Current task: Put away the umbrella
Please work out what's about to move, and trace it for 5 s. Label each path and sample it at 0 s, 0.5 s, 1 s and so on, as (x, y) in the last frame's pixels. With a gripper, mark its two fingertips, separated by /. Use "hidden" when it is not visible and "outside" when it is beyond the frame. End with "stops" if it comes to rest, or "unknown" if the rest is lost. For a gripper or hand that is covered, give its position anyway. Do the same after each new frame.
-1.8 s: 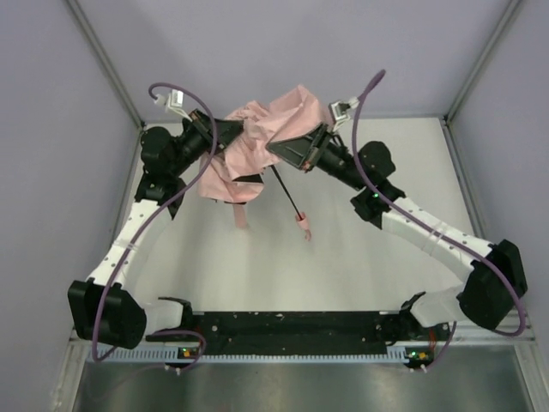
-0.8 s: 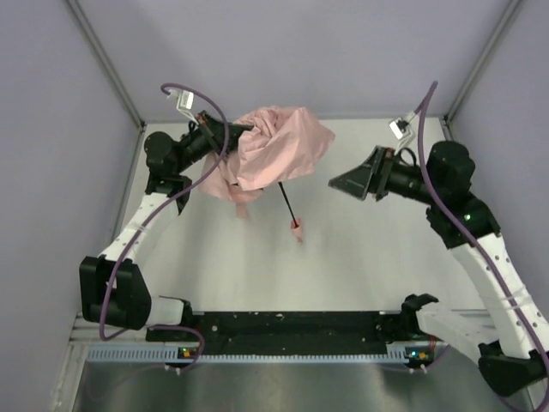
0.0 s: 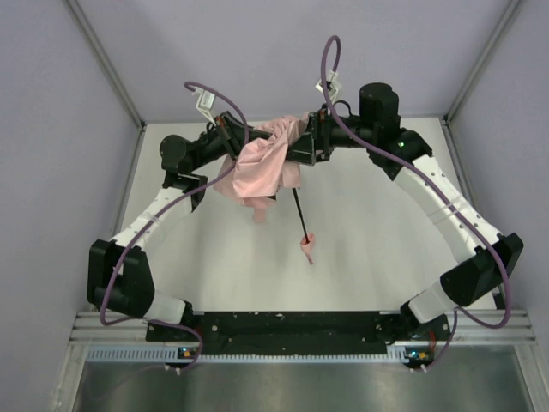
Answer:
pink folding umbrella: (268, 167) (274, 161) (274, 159) (276, 177) (296, 194) (304, 199) (296, 186) (343, 155) (405, 140) (340, 201) (314, 222)
robot's left gripper: (275, 135)/(275, 136) (287, 133)/(287, 134) (294, 132)/(294, 134) (288, 125)/(291, 138) (250, 138)/(268, 154) (278, 178)/(281, 179) (268, 168)/(268, 168) (230, 173)/(241, 172) (220, 187)/(233, 179) (216, 220)/(227, 203) (249, 231)/(258, 208)
robot's right gripper: (280, 158)/(290, 148) (279, 166)/(285, 155) (276, 161)/(276, 159) (282, 172)/(282, 171) (293, 183)/(294, 183) (296, 187)/(297, 188) (291, 175)/(291, 175) (317, 144)/(320, 144) (364, 146)/(368, 144) (308, 218)/(310, 215) (286, 235)/(288, 233)

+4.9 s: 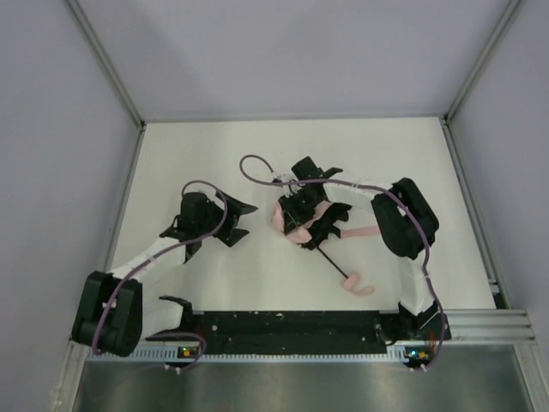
pink folding umbrella: (315, 221) (312, 222) (312, 222) (311, 222) (312, 221) (312, 220) (312, 218) (308, 220) (303, 223) stops
robot's left gripper: (248, 231)/(256, 209) (268, 223)/(277, 202) (269, 220)/(280, 201) (272, 215)/(279, 206) (271, 214)/(271, 213) (270, 215)/(270, 215) (268, 216)/(269, 215) (251, 224)/(266, 204) (264, 235)/(275, 212) (266, 233)/(277, 214) (270, 225)/(273, 221)
robot's right gripper: (287, 234)/(289, 233) (282, 236)/(284, 235) (281, 235)/(282, 234) (282, 235)/(284, 234) (281, 232)/(289, 229) (282, 216)/(294, 207) (281, 230)/(291, 223) (281, 230)/(285, 229) (278, 231)/(280, 231) (279, 233)/(281, 233) (275, 229)/(285, 231)

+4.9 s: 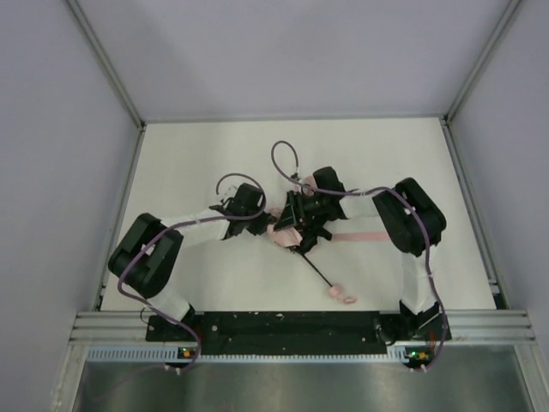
pink folding umbrella: (302, 224) (298, 229) (296, 231) (300, 231) (301, 231) (299, 232) (299, 231) (299, 231) (295, 231) stops
robot's left gripper: (270, 224)/(273, 221) (263, 230)/(267, 225) (259, 233)/(264, 228) (264, 232)/(269, 227) (268, 226)/(272, 222) (269, 223)/(273, 219) (268, 223)/(272, 219) (268, 223)/(272, 219) (266, 224)/(270, 219) (262, 227)/(266, 221) (262, 229)/(267, 224)
robot's right gripper: (276, 230)/(283, 232) (283, 227)/(302, 214) (274, 240)/(291, 220) (318, 184)/(337, 185) (326, 213)/(333, 214) (288, 240)/(290, 240) (305, 215)/(314, 215) (310, 209)/(319, 208) (285, 239)/(289, 238) (284, 237)/(293, 234) (307, 212)/(325, 215)

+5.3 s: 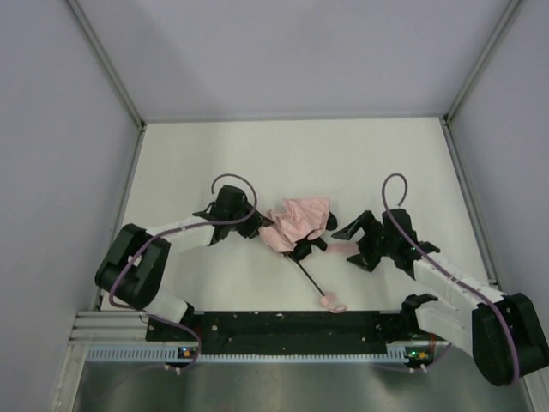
pink folding umbrella: (298, 230) (301, 227) (302, 219) (306, 205) (309, 203) (306, 223) (302, 226) (300, 228) (294, 230) (293, 229) (291, 227)
robot's left gripper: (267, 228)/(271, 223) (269, 223)/(272, 218) (267, 219)/(269, 214) (272, 192)/(272, 188) (278, 198)/(278, 194) (274, 220)/(276, 216) (268, 223)/(271, 219) (268, 222)/(271, 218) (266, 223)/(269, 218) (264, 221)/(268, 216) (257, 227)/(261, 222)
robot's right gripper: (334, 236)/(347, 257) (335, 237)/(338, 247) (335, 232)/(335, 232) (331, 220)/(331, 220) (322, 191)/(322, 191) (327, 199)/(328, 200) (341, 194)/(355, 202) (305, 198)/(313, 202) (276, 231)/(290, 231) (270, 241)/(288, 228) (271, 240)/(276, 236)

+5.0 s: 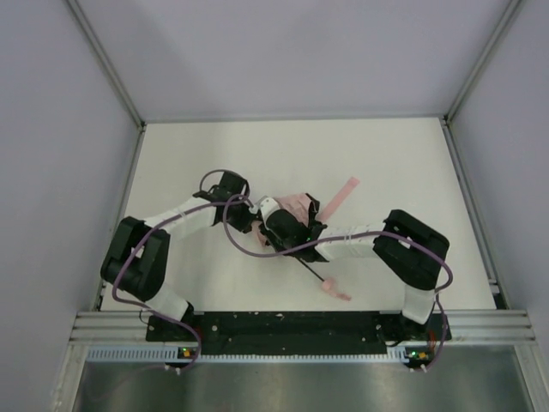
pink folding umbrella: (291, 227) (286, 234) (282, 240) (285, 241) (288, 241) (290, 239) (286, 239) (281, 238) (277, 226) (281, 227) (282, 233)
robot's left gripper: (257, 227)/(261, 221) (252, 234)/(266, 212) (248, 236)/(258, 212) (263, 253)/(274, 229) (271, 241)/(274, 236) (269, 237)/(273, 230) (264, 237)/(268, 230) (263, 240)/(267, 233) (262, 225)/(264, 219) (267, 235)/(270, 228) (263, 237)/(268, 231)
robot's right gripper: (271, 240)/(274, 236) (271, 244)/(274, 242) (271, 249)/(273, 249) (271, 248)/(273, 249) (274, 248)/(275, 250) (283, 238)/(295, 238) (317, 240)/(329, 247) (312, 237)/(313, 239) (298, 210)/(298, 210) (297, 206)/(297, 206) (307, 203)/(318, 208)

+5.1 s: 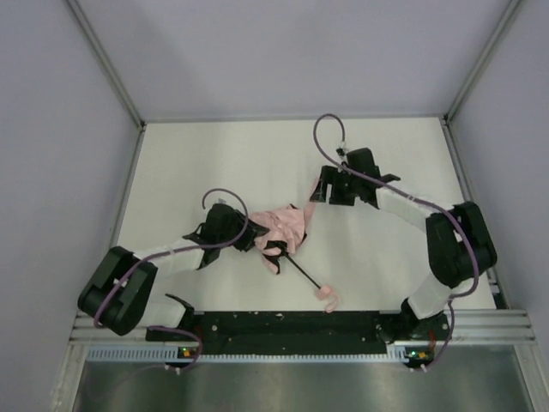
robot's left gripper: (263, 238)/(267, 231) (260, 239)/(265, 232) (260, 240)/(265, 232) (257, 241)/(261, 234) (248, 242)/(259, 218) (254, 259)/(264, 233) (264, 247)/(266, 242) (259, 247)/(263, 239) (258, 249)/(262, 240) (257, 246)/(261, 237) (251, 238)/(260, 213)
robot's right gripper: (311, 200)/(327, 202) (265, 234)/(278, 216) (262, 248)/(273, 233) (265, 244)/(270, 240) (268, 249)/(271, 247) (269, 249)/(270, 249) (273, 246)/(274, 246) (271, 233)/(288, 224) (265, 259)/(280, 237) (270, 251)/(272, 248) (271, 254)/(274, 251)

